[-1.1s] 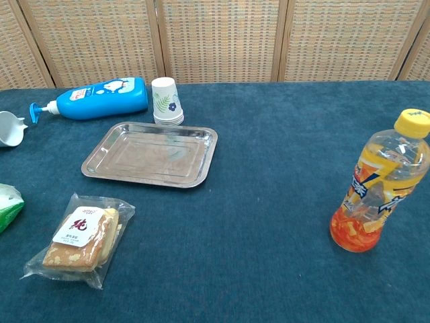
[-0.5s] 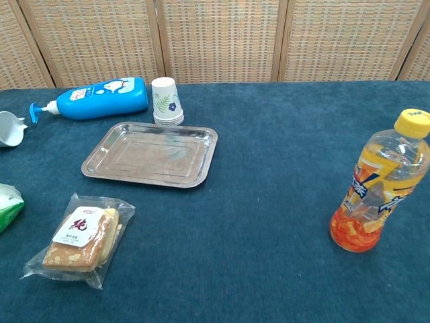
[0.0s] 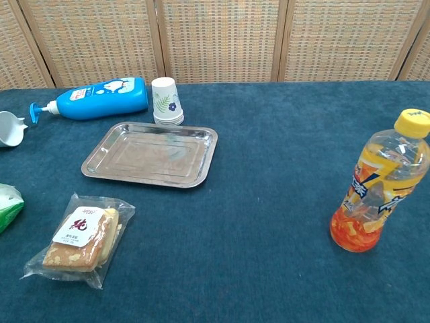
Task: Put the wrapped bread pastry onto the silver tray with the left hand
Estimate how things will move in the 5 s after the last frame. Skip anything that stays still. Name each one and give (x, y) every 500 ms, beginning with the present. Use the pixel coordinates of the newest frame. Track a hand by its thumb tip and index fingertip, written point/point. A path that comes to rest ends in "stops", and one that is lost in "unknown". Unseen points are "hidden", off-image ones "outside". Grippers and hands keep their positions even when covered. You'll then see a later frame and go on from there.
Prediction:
wrapped bread pastry: (81, 240) (81, 240) (81, 240) (81, 240) (86, 235) (86, 224) (76, 196) (77, 126) (104, 117) (125, 153) (126, 155)
left robot hand: outside (0, 242)/(50, 155) (7, 255)/(68, 163) (28, 262)/(86, 176) (55, 262)/(105, 192) (64, 245)/(104, 194) (56, 211)/(92, 165) (63, 138)/(90, 99) (91, 123)/(115, 88) (99, 137)/(127, 90) (77, 123)/(109, 55)

